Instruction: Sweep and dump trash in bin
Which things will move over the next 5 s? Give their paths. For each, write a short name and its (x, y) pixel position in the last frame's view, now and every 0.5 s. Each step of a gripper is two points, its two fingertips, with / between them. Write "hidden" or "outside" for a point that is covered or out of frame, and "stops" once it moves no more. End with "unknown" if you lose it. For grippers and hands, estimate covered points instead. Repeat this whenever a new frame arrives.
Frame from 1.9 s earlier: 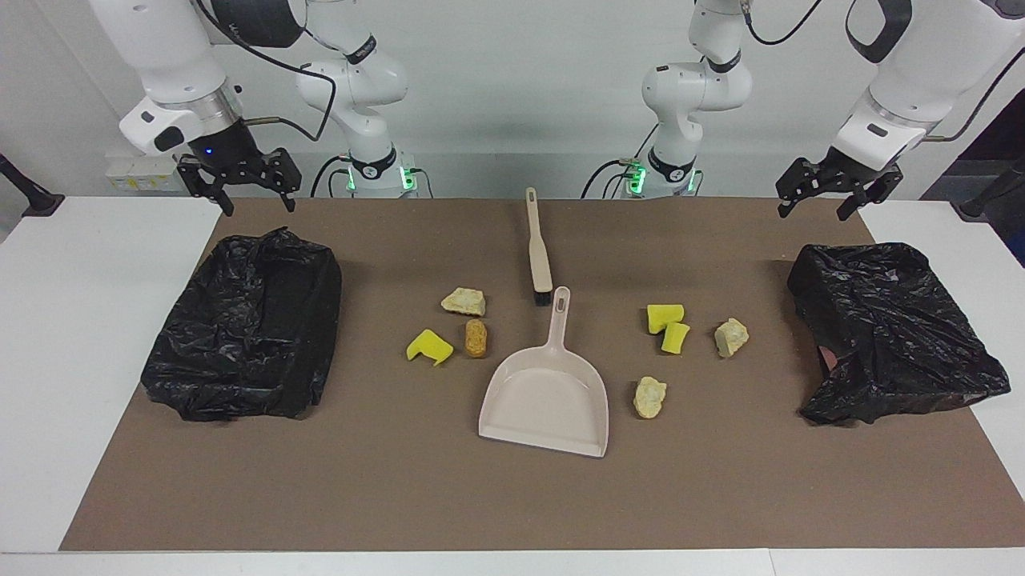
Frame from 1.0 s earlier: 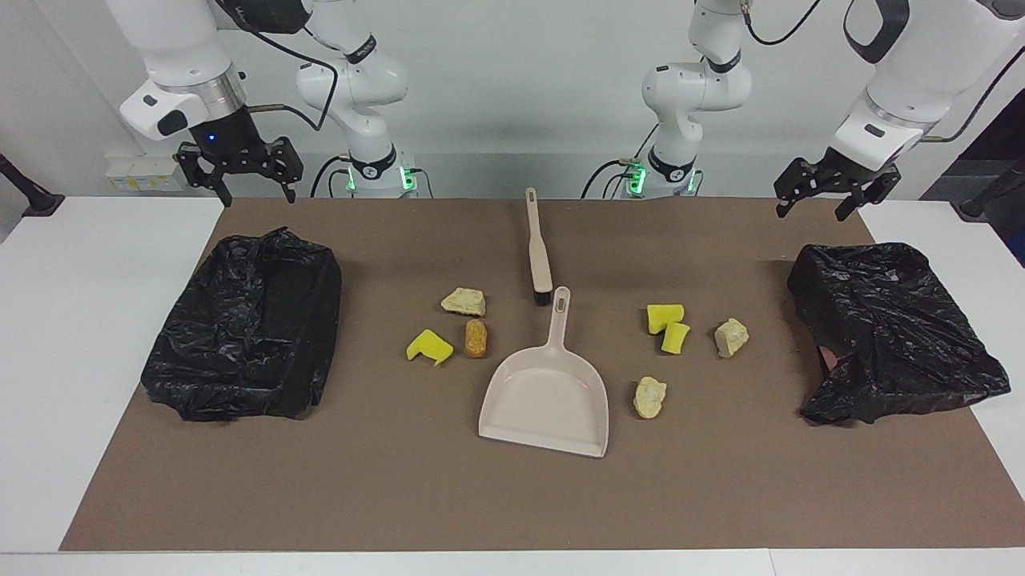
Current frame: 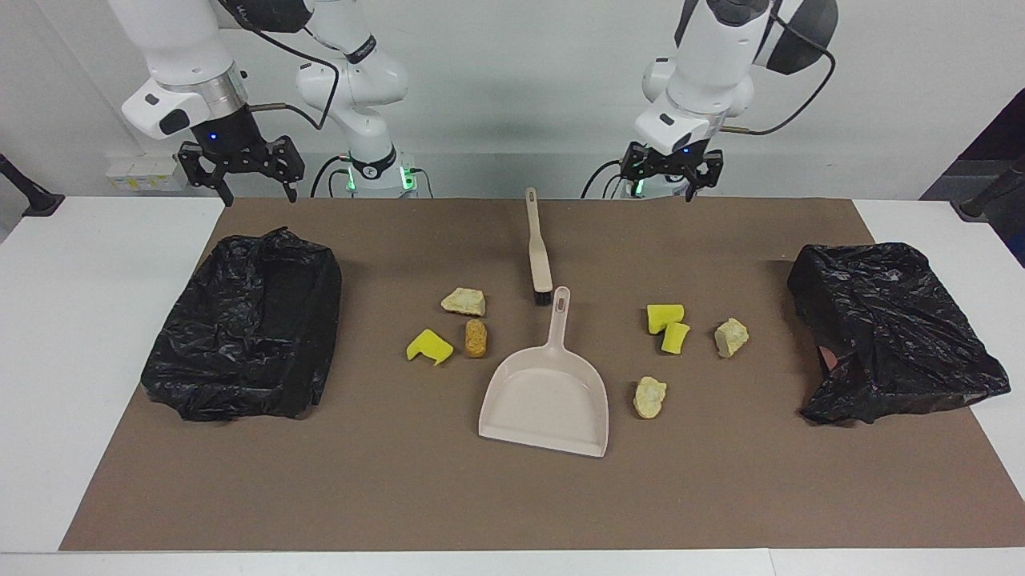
beige hand brush: (538, 250) (538, 250) (538, 250) (538, 250) (535, 253) (558, 254) (620, 257) (691, 272) (766, 285) (774, 303) (742, 302)
robot's left gripper: (635, 193)/(685, 198) (566, 183)/(612, 190) (531, 207)/(571, 213) (516, 222)/(553, 229) (525, 224)/(543, 227) (550, 218)/(561, 219) (610, 214)/(622, 214) (671, 235)/(683, 234) (750, 253)/(762, 252) (760, 275)/(771, 274) (735, 275)/(746, 275)
robot's right gripper: (232, 202)/(291, 199) (232, 203)/(291, 199) (233, 203)/(292, 200) (258, 229)/(314, 226) (266, 229)/(322, 225) (266, 229)/(322, 225) (301, 223)/(356, 221) (422, 247)/(470, 252) (525, 300)/(569, 310) (553, 327)/(596, 336) (569, 329)/(591, 334)

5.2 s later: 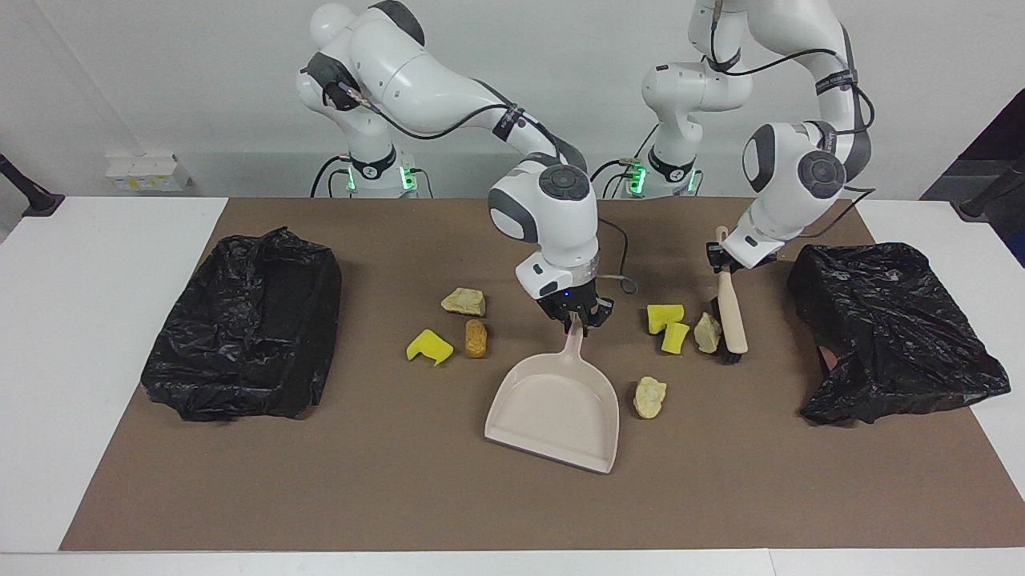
beige hand brush: (729, 299) (668, 298) (688, 312) (693, 371) (680, 374) (671, 374) (658, 345) (651, 315) (670, 300) (693, 286) (639, 276)
beige dustpan: (556, 405) (567, 364) (542, 300) (551, 288) (560, 290) (561, 290) stops
yellow sponge piece: (665, 317) (617, 299) (613, 298) (613, 298) (620, 299) (620, 299) (621, 294) (625, 281) (627, 277) (630, 275) (615, 267)
yellow sponge piece: (676, 338) (627, 331) (618, 331) (618, 331) (618, 331) (618, 331) (618, 322) (617, 299) (618, 293) (620, 288) (597, 274)
pale bread chunk: (706, 333) (644, 320) (641, 320) (641, 320) (642, 323) (642, 323) (640, 319) (635, 306) (638, 306) (640, 305) (610, 291)
pale bread chunk: (649, 397) (649, 397) (649, 397) (649, 397) (647, 395) (644, 387) (625, 360) (610, 328) (610, 320) stops
robot's left gripper: (717, 271)/(729, 271) (663, 263)/(674, 264) (680, 281)/(692, 282) (693, 330)/(705, 333) (700, 340)/(712, 348) (694, 358)/(703, 367) (683, 320)/(690, 330) (674, 288)/(681, 298) (692, 268)/(703, 274) (695, 252)/(706, 255) (634, 245)/(645, 248)
robot's right gripper: (570, 331)/(585, 334) (539, 296)/(555, 293) (484, 259)/(493, 249) (489, 266)/(494, 254) (501, 266)/(506, 255) stops

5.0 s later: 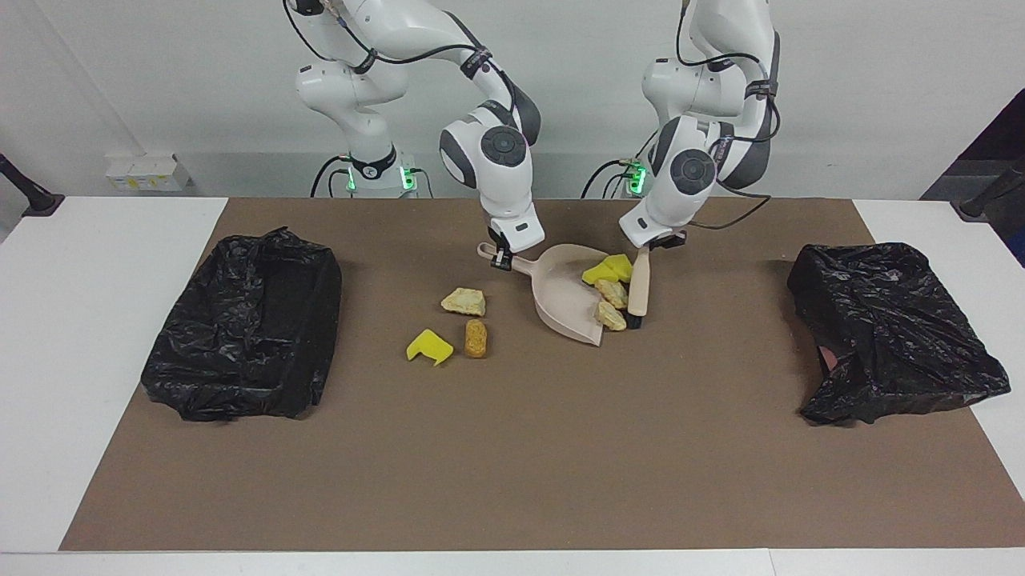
beige hand brush: (641, 277) (610, 269) (628, 276) (659, 277) (630, 266) (588, 247) (568, 238) (561, 234) stops
beige dustpan: (569, 288) (569, 288) (569, 288) (543, 287) (455, 275) (319, 276) (226, 276) (203, 272) (207, 252) (222, 228) (257, 239)
yellow sponge piece: (617, 267) (585, 262) (573, 260) (552, 258) (470, 243) (340, 243) (257, 249) (269, 258) (290, 258) stops
yellow sponge piece: (599, 274) (568, 275) (554, 275) (530, 271) (442, 256) (308, 256) (224, 258) (239, 266) (263, 272) stops
pale bread chunk: (612, 291) (583, 289) (573, 288) (549, 285) (460, 272) (328, 272) (246, 276) (271, 284) (296, 290) (296, 290) hidden
pale bread chunk: (610, 315) (591, 320) (583, 322) (555, 322) (455, 314) (313, 315) (227, 313) (246, 315) (284, 322) stops
robot's left gripper: (639, 246)/(649, 249) (591, 235)/(602, 238) (622, 243)/(633, 245) (652, 246)/(664, 247) (619, 233)/(631, 234) (575, 211)/(586, 211) (560, 210)/(573, 210) (579, 237)/(616, 232) (636, 283)/(672, 272) (705, 313)/(741, 301) (764, 293)/(807, 288)
robot's right gripper: (506, 270)/(511, 258) (506, 270)/(511, 258) (506, 270)/(511, 258) (488, 261)/(493, 250) (382, 232)/(392, 220) (231, 234)/(243, 222) (135, 229)/(148, 217) (123, 230)/(133, 217) (118, 222)/(124, 207) (149, 171)/(160, 159) (220, 172)/(234, 163)

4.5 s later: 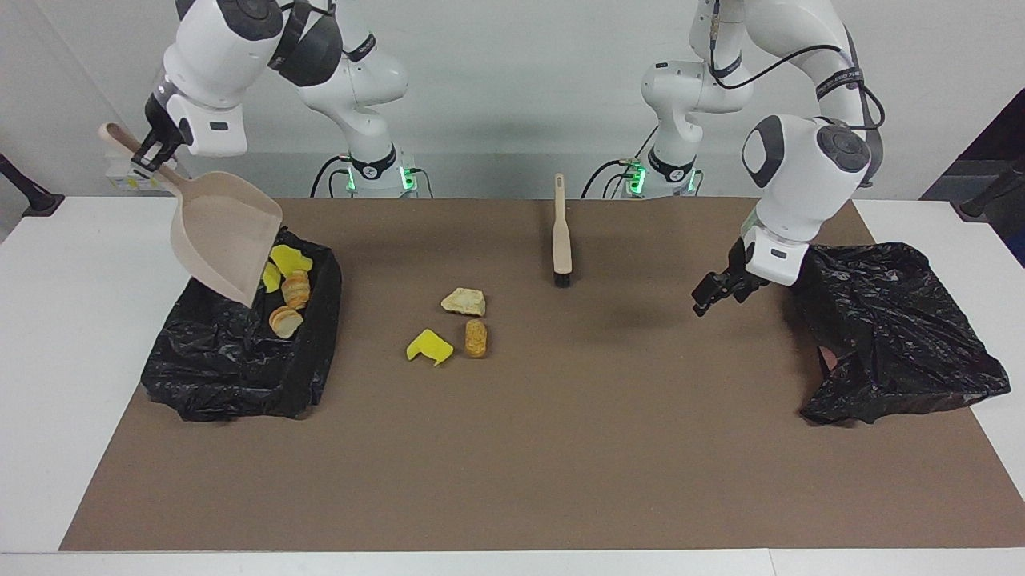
beige dustpan: (219, 227) (255, 238) (290, 249) (326, 261) (386, 305) (502, 338) (569, 385) (580, 399) stops
robot's left gripper: (700, 312)/(737, 300) (760, 295)/(803, 289) (782, 270)/(833, 269) (786, 221)/(840, 222) (781, 215)/(835, 216) (787, 214)/(840, 216) (788, 214)/(842, 215) (783, 214)/(837, 216) (776, 219)/(830, 222) (706, 262)/(759, 270) (613, 299)/(661, 308)
robot's right gripper: (139, 174)/(150, 161) (220, 172)/(234, 163) (220, 172)/(234, 163) (250, 177)/(266, 169) (335, 242)/(350, 235) (488, 262)/(505, 261) (572, 315)/(587, 314) (570, 333)/(593, 332) (536, 279)/(583, 279) (541, 204)/(583, 202) (539, 203)/(576, 201)

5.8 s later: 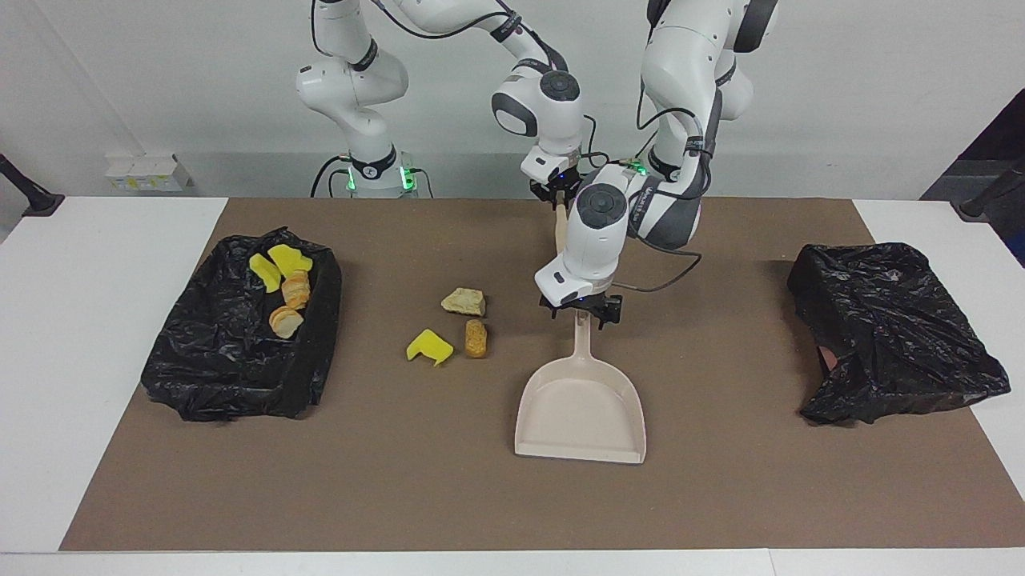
beige hand brush: (561, 234) (513, 237) (454, 257) (395, 306) (425, 311) (463, 306) (496, 301) (529, 292) (520, 259) (515, 232) (552, 242)
beige dustpan: (580, 402) (572, 405) (574, 400) (596, 371) (599, 345) (586, 330) (569, 317) (565, 318) (586, 329) (624, 337) (698, 328)
pale bread chunk: (464, 301) (464, 301) (464, 301) (464, 301) (470, 300) (491, 296) (516, 289) (543, 285) (563, 294) (592, 302) (662, 293)
brown bread roll: (476, 338) (476, 338) (476, 338) (476, 338) (484, 338) (512, 334) (541, 319) (559, 309) (583, 317) (619, 325) (691, 316)
yellow sponge piece: (429, 346) (429, 346) (429, 346) (434, 345) (455, 345) (489, 344) (526, 334) (558, 329) (588, 347) (628, 363) (704, 354)
robot's left gripper: (556, 316)/(599, 326) (568, 319)/(593, 325) (582, 322)/(598, 326) (648, 293)/(662, 303) (671, 292)/(681, 305) (662, 293)/(668, 307) (644, 286)/(649, 299) (642, 293)/(646, 305) (646, 301)/(651, 313) (699, 304)/(707, 318) (782, 291)/(792, 305)
robot's right gripper: (555, 209)/(565, 208) (524, 202)/(535, 202) (447, 219)/(459, 220) (374, 275)/(386, 275) (411, 273)/(422, 272) (458, 272)/(469, 271) (490, 278)/(501, 278) (528, 264)/(539, 263) (497, 214)/(509, 214) (501, 199)/(513, 199) (545, 215)/(556, 215)

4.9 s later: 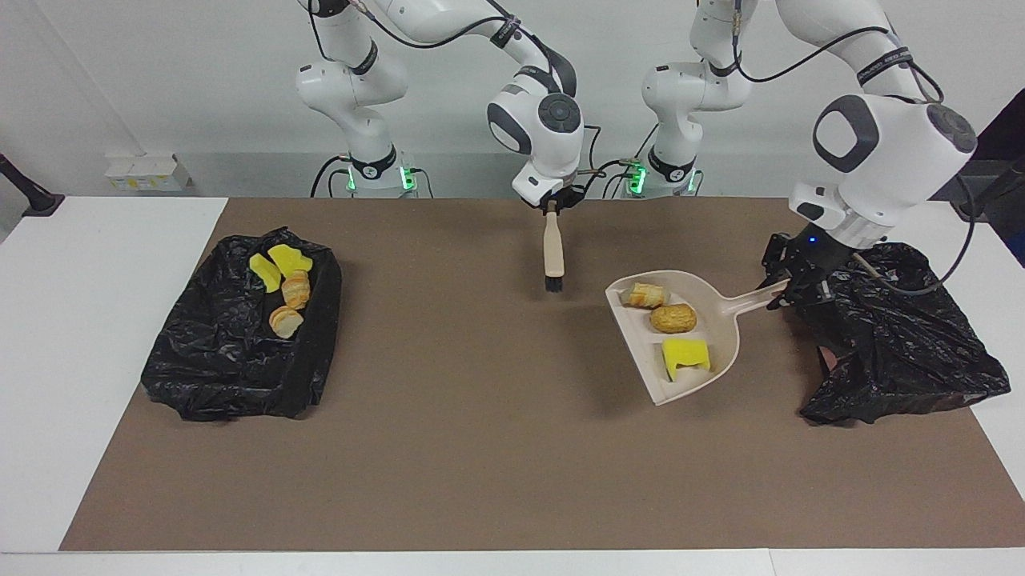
beige dustpan: (679, 331) (770, 317) (841, 285) (906, 289) (942, 283) (961, 268) (970, 256) (898, 286) (827, 316) (760, 341) (719, 352)
pale bread chunk: (644, 294) (733, 288) (806, 263) (867, 270) (890, 277) (881, 296) (881, 296) hidden hidden (881, 296) (881, 296)
brown bread roll: (673, 318) (763, 309) (836, 280) (899, 283) (908, 301) (889, 332) stops
yellow sponge piece: (685, 357) (774, 342) (846, 311) (915, 313) (939, 312) (940, 314) (928, 327) (925, 320) stops
robot's left gripper: (763, 293)/(773, 307) (856, 280)/(867, 295) (927, 249)/(938, 262) (1004, 239)/(1017, 252) outside outside outside (999, 203)/(1018, 215) (881, 230)/(900, 240) (793, 245)/(813, 251) (676, 274)/(695, 279)
robot's right gripper: (545, 213)/(555, 213) (541, 218)/(552, 218) (531, 223)/(556, 223) (488, 242)/(530, 243) (360, 271)/(410, 273) (256, 232)/(313, 231) (232, 203)/(290, 203) stops

